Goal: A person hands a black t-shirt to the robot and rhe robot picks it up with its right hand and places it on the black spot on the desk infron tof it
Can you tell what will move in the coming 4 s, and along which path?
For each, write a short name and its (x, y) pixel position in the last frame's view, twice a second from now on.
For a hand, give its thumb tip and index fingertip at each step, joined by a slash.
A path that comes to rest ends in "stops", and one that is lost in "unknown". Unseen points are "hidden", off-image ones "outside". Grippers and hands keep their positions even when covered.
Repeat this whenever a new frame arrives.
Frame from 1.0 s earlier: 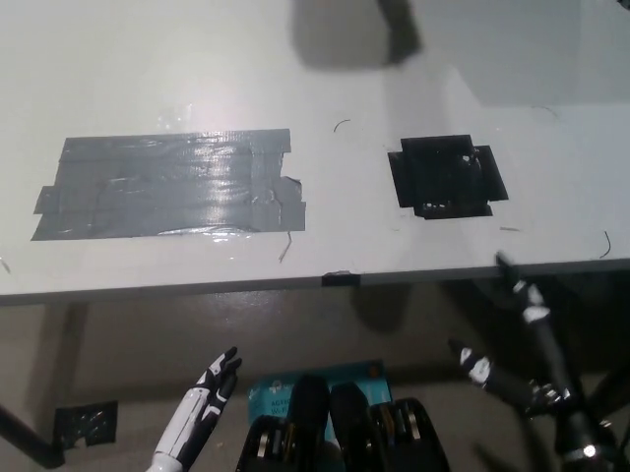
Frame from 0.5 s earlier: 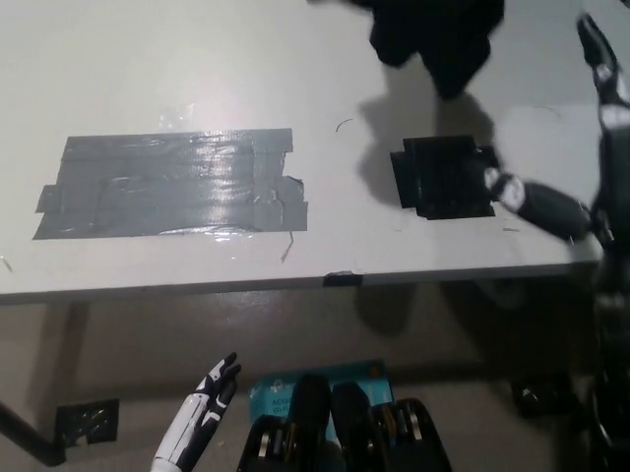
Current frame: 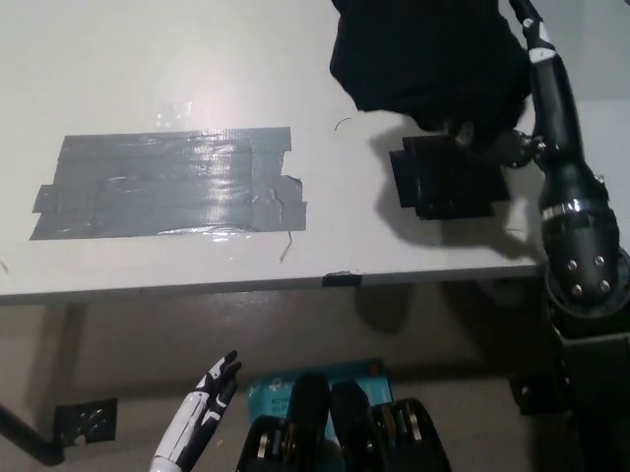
black t-shirt: (430, 55) (430, 84) (448, 92) (451, 112) (429, 159) (431, 167) stops
left robot hand: (234, 380)/(235, 351) (235, 375)/(236, 344) (236, 371)/(236, 342) (236, 368)/(236, 338) (236, 365)/(237, 334) (238, 364)/(238, 334) (241, 354)/(241, 325) (244, 346)/(244, 317) (247, 339)/(247, 308)
right robot hand: (431, 119)/(504, 0) (443, 65)/(488, 0) (467, 41)/(486, 3) (467, 52)/(486, 12) (425, 113)/(447, 53) (433, 157)/(448, 111) (508, 178)/(521, 103) (595, 203)/(600, 130) (493, 313)/(541, 214)

